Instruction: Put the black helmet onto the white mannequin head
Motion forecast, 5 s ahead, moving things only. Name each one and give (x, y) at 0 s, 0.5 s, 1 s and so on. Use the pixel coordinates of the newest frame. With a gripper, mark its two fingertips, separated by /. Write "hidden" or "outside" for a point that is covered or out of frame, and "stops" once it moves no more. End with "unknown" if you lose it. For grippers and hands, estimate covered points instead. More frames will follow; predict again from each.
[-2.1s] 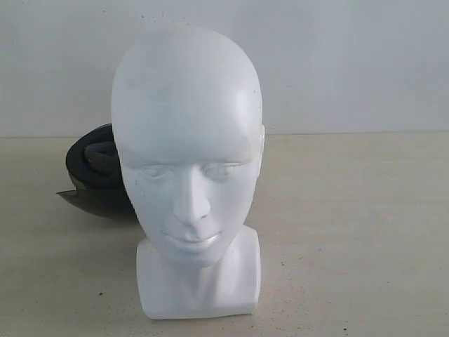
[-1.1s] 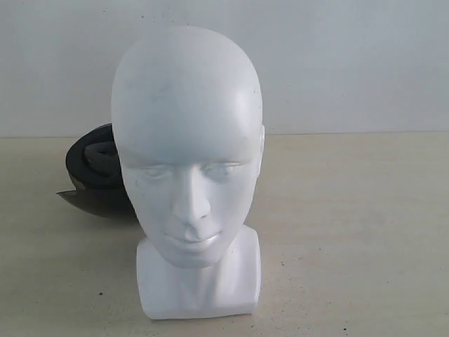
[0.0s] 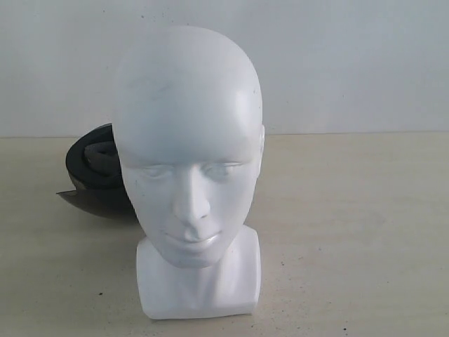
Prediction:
black robot gripper: outside outside outside (33, 158)/(13, 114) (76, 163)/(44, 122) (87, 170)/(68, 132) (93, 192)/(83, 143) (97, 210)/(94, 156) (108, 203)/(108, 149) (110, 202)/(113, 149) (108, 212)/(115, 161)

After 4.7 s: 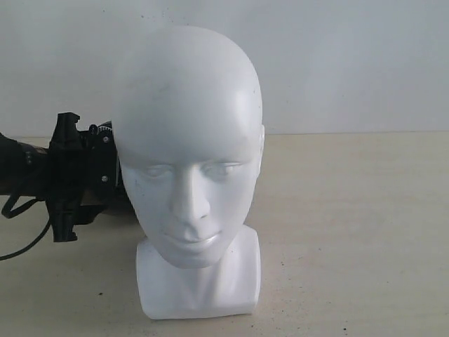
black helmet: (128, 170) (130, 169) (123, 165) (102, 159) (81, 180) (60, 201) (41, 227) (32, 246) (32, 246) (38, 247) (46, 249)
black robot gripper: (107, 206)/(112, 154) (108, 216)/(116, 166) (118, 211)/(124, 181) (116, 187)/(115, 174) (95, 205)/(95, 192) (74, 224)/(75, 210) (56, 249)/(57, 235) (46, 271)/(48, 257) stops

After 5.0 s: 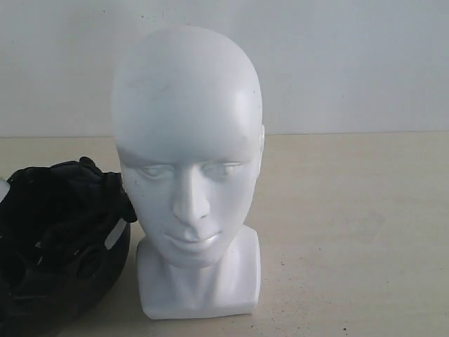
black helmet: (46, 249) (52, 258) (52, 260) (45, 259) (39, 258) (39, 259) (39, 259) (47, 261) (42, 261) stops
black robot gripper: (49, 270)/(49, 256) (39, 279)/(39, 265) (32, 298)/(32, 282) (44, 298)/(45, 276) (56, 298)/(58, 270) outside outside outside outside outside outside

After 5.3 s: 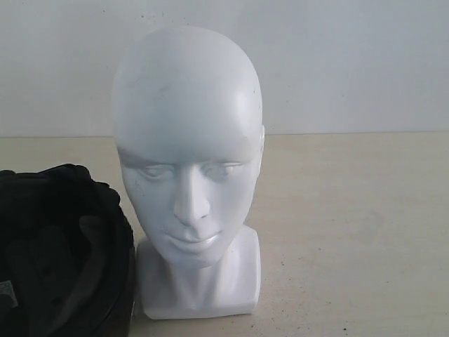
black helmet: (42, 260) (39, 260) (37, 258) (43, 258) (48, 258) (52, 259) stops

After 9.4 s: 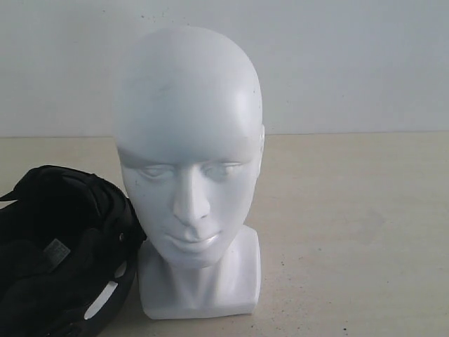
black helmet: (51, 256) (51, 256) (51, 256) (51, 256) (51, 255) (49, 255) (48, 255) (46, 254) (46, 253) (42, 252) (51, 249)
black robot gripper: outside outside outside outside outside outside outside (116, 295)/(60, 256) (116, 291)/(70, 256) (98, 298)/(60, 267) (89, 300)/(60, 270)

